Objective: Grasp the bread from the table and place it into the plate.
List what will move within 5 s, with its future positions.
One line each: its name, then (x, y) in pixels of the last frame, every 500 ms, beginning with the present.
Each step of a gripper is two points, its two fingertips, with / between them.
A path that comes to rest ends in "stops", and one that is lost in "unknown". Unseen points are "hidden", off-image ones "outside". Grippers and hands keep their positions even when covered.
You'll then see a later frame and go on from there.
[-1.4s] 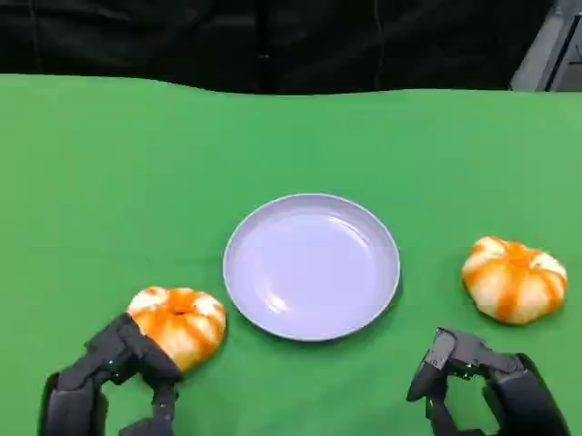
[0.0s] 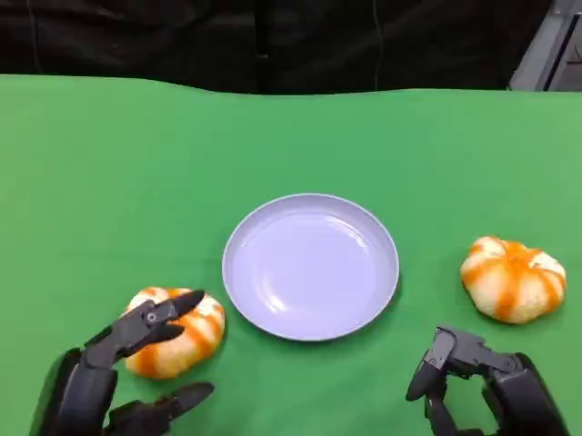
orange-striped bread roll: (175, 332) (175, 332) (175, 332) (175, 332) (180, 326) (184, 320) (184, 315) (174, 313) (182, 285) (206, 255) (232, 238)
left gripper: (212, 387)/(203, 293) (202, 389)/(204, 284) (195, 386)/(204, 284) (189, 382)/(204, 287) (192, 371)/(207, 291) (194, 360)/(211, 295) (191, 353)/(208, 297) (181, 353)/(197, 298) (189, 329)/(205, 272) (211, 299)/(230, 243) (237, 280)/(256, 226)

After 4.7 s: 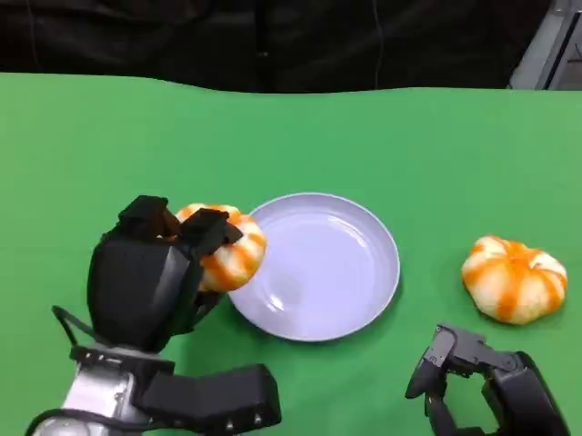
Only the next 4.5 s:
orange-striped bread roll: (216, 247) (241, 235) (259, 235) (279, 238) (293, 266) (290, 282) stops
left gripper: (221, 291)/(241, 235) (246, 277)/(264, 223) (265, 276)/(281, 223) (281, 278)/(302, 221) (284, 303)/(320, 220) (287, 312)/(316, 200) (280, 331)/(287, 211) (250, 344)/(254, 237) (224, 337)/(235, 271) (181, 334)/(224, 326)

